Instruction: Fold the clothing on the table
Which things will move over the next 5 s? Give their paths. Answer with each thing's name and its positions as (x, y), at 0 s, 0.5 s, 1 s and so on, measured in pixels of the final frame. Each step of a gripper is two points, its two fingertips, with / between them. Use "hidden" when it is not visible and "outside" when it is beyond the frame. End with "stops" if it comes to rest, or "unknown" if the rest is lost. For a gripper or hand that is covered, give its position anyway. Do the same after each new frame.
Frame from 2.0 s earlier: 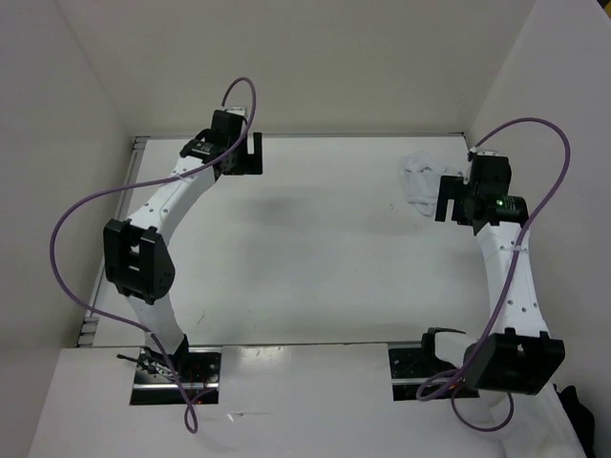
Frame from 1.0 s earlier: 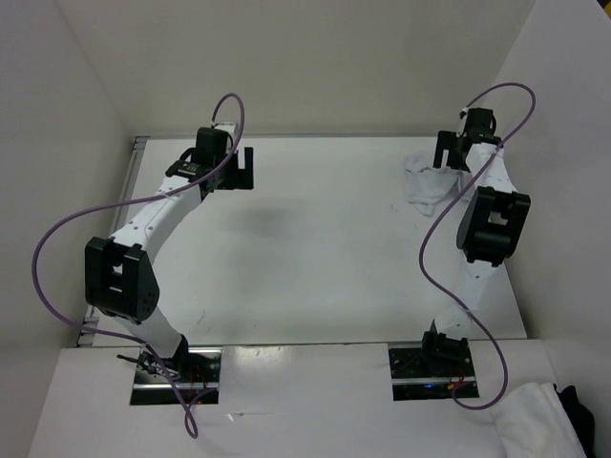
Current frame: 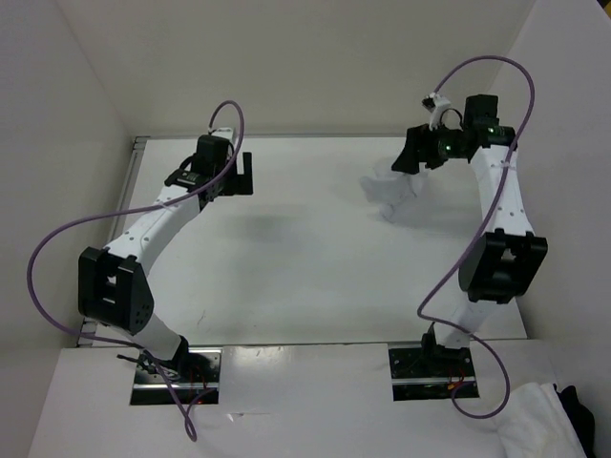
white cloth garment: (393, 189) (387, 209) (387, 210) (387, 210) (387, 210) (385, 212) (385, 212) (377, 215) (346, 213) (344, 214) (348, 216)
robot's left gripper: (219, 185)/(249, 185) (273, 197)/(297, 196) (328, 225)/(346, 222) (341, 237)/(359, 238) (345, 241)/(345, 241) (343, 242)/(343, 242) (341, 242)/(341, 242) (335, 241)/(335, 241) (308, 194)/(308, 194) (296, 134)/(296, 134) (280, 167)/(280, 167)
robot's right gripper: (392, 168)/(411, 161) (421, 197)/(445, 195) (419, 206)/(442, 205) (420, 210)/(445, 209) (420, 229)/(445, 233) (407, 241)/(427, 253) (401, 237)/(415, 243) (404, 243)/(404, 243) (407, 226)/(407, 226) (400, 142)/(400, 142) (395, 186)/(395, 186)

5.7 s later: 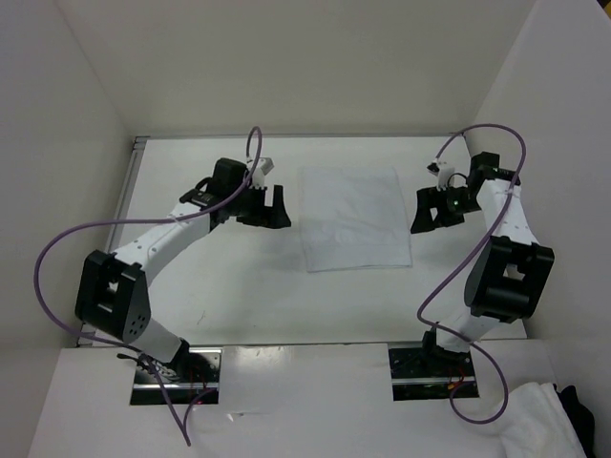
white cloth garment: (354, 219) (354, 219) (354, 219) (354, 219) (354, 219) (354, 219) (351, 217) (339, 220) (327, 214) (323, 212) (320, 218)
robot's left gripper: (266, 221)/(290, 224) (293, 253)/(305, 251) (309, 271)/(322, 268) (311, 271)/(317, 269) (298, 257)/(317, 254) (310, 262)/(315, 262) (306, 261)/(306, 261) (290, 256)/(290, 256) (283, 237)/(283, 237) (275, 208)/(275, 208) (257, 205)/(257, 205)
robot's right gripper: (412, 231)/(431, 227) (406, 246)/(426, 247) (397, 259)/(417, 260) (397, 261)/(415, 264) (397, 261)/(415, 264) (401, 262)/(413, 263) (403, 256)/(403, 256) (391, 236)/(391, 236) (384, 224)/(384, 224) (386, 198)/(386, 198) (383, 213)/(383, 213)

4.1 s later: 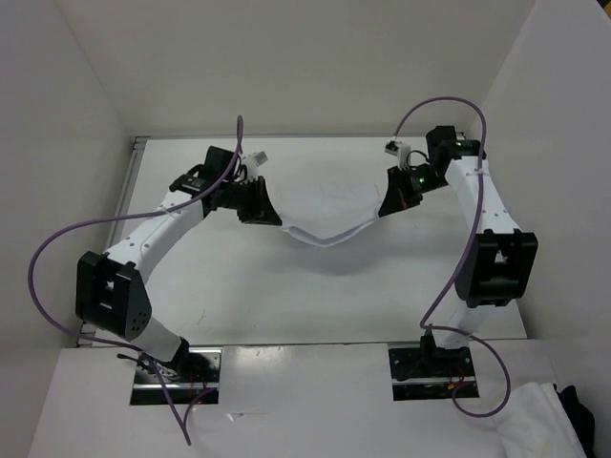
white cloth garment: (325, 212) (322, 213) (319, 221) (324, 250) (332, 257) (340, 241) (326, 172) (329, 216) (339, 264) (361, 264) (367, 264)
robot's left gripper: (282, 224)/(282, 224) (269, 208)/(269, 208) (255, 218)/(255, 218) (254, 244)/(254, 244) (266, 248)/(266, 248) (280, 210)/(280, 210) (262, 153)/(262, 153) (259, 253)/(259, 253) (265, 246)/(265, 246) (268, 236)/(276, 237) (305, 261)/(315, 256)
robot's right gripper: (380, 214)/(380, 214) (385, 194)/(385, 194) (385, 222)/(385, 222) (386, 233)/(386, 233) (392, 232)/(392, 232) (387, 211)/(387, 211) (391, 156)/(391, 156) (398, 238)/(398, 238) (401, 248)/(401, 248) (418, 235)/(418, 235) (403, 229)/(403, 229)

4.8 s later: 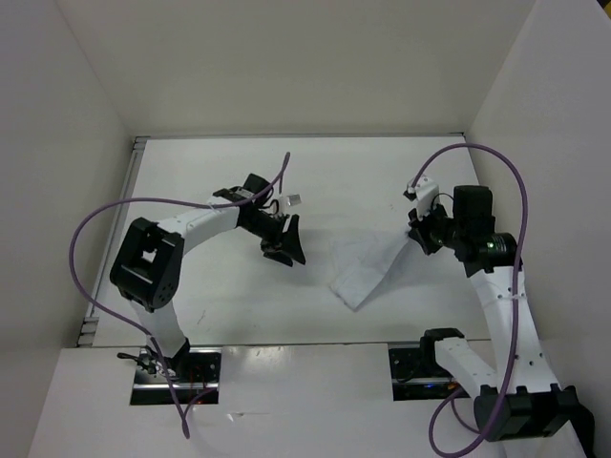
robot's left gripper: (293, 263)/(305, 261) (322, 270)/(332, 263) (325, 279)/(340, 265) (322, 274)/(339, 256) (331, 284)/(347, 269) (345, 296)/(362, 280) (347, 294)/(357, 285) (347, 294)/(357, 286) (348, 294)/(358, 285) (352, 289)/(362, 280) (352, 291)/(361, 284)
robot's right gripper: (410, 233)/(410, 233) (404, 220)/(404, 220) (399, 216)/(399, 216) (398, 217)/(398, 217) (404, 214)/(404, 214) stops

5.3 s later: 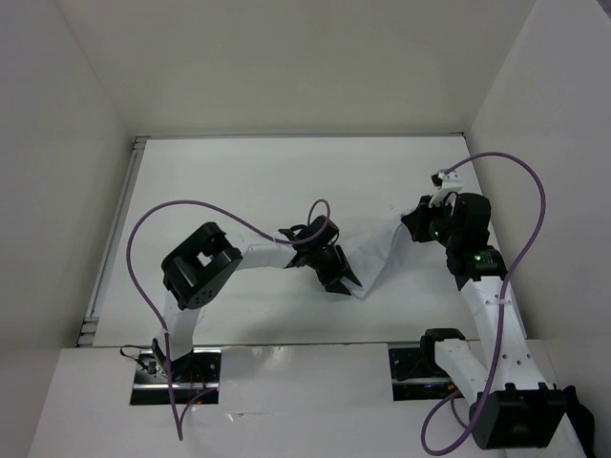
white cloth garment: (368, 258) (368, 256) (356, 248) (345, 236) (347, 237) (348, 238) (348, 238) (348, 238) (353, 230) (359, 219) (356, 228)
robot's left gripper: (351, 293)/(361, 286) (355, 291)/(355, 291) (336, 277)/(336, 277) (295, 249)/(299, 246) (305, 267)/(323, 252) (326, 268)/(340, 258) (315, 264)/(329, 256) (314, 261)/(326, 256) (322, 256)/(322, 256) (310, 233)/(310, 233) (291, 214)/(291, 214)

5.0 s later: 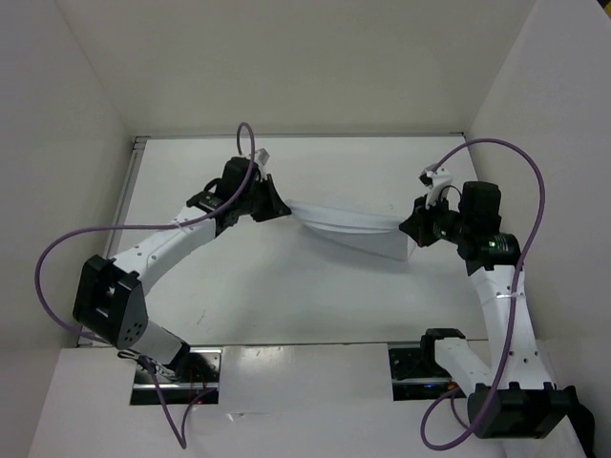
white cloth garment: (355, 229) (345, 171) (333, 210) (334, 235) (356, 241) (360, 242) stops
robot's left gripper: (289, 211)/(289, 211) (286, 125)/(286, 125) (269, 228)/(269, 228) (271, 232)/(271, 232) (282, 220)/(284, 219) (291, 225)/(295, 224) (300, 231)/(312, 234) (298, 245)/(313, 257) (315, 246)/(325, 252) (317, 251)/(328, 255) (307, 251)/(321, 253)
robot's right gripper: (401, 225)/(401, 225) (393, 155)/(393, 155) (393, 215)/(393, 215) (398, 240)/(398, 240) (405, 239)/(405, 239) (396, 239)/(411, 237) (411, 195)/(442, 190) (409, 207)/(440, 199) stops

